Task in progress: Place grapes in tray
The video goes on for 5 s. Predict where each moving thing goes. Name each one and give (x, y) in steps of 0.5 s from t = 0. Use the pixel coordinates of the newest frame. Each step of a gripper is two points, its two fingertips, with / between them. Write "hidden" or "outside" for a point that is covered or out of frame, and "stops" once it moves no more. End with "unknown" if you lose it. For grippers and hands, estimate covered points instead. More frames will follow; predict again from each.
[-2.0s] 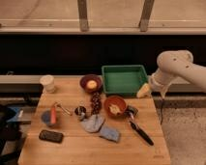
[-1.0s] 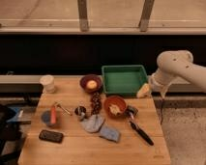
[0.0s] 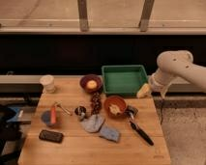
robot's right gripper: (141, 96)/(162, 94) (135, 95)/(156, 91) (112, 91)/(130, 82) (103, 90)/(120, 79) (101, 92)/(118, 83) (90, 98)/(107, 89) (90, 103)/(106, 96) (89, 105)/(105, 99) (87, 103)/(103, 97) (89, 104)/(101, 101) (95, 103)/(97, 103)

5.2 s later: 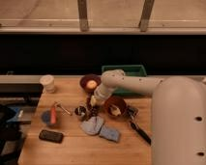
bunch of dark red grapes: (93, 106) (93, 105) (95, 93) (103, 81) (111, 73) (117, 72) (118, 74) (118, 78) (117, 81) (116, 84) (118, 84)
robot's right gripper: (96, 103)/(97, 103) (95, 100)/(96, 99) (94, 89)/(95, 88) (102, 75)/(103, 75) (116, 67)/(117, 67) (120, 67)/(122, 67) (122, 68)/(123, 68) (121, 73)/(122, 73) (118, 75)/(125, 76) (114, 78)/(129, 81) (113, 78)/(127, 81)

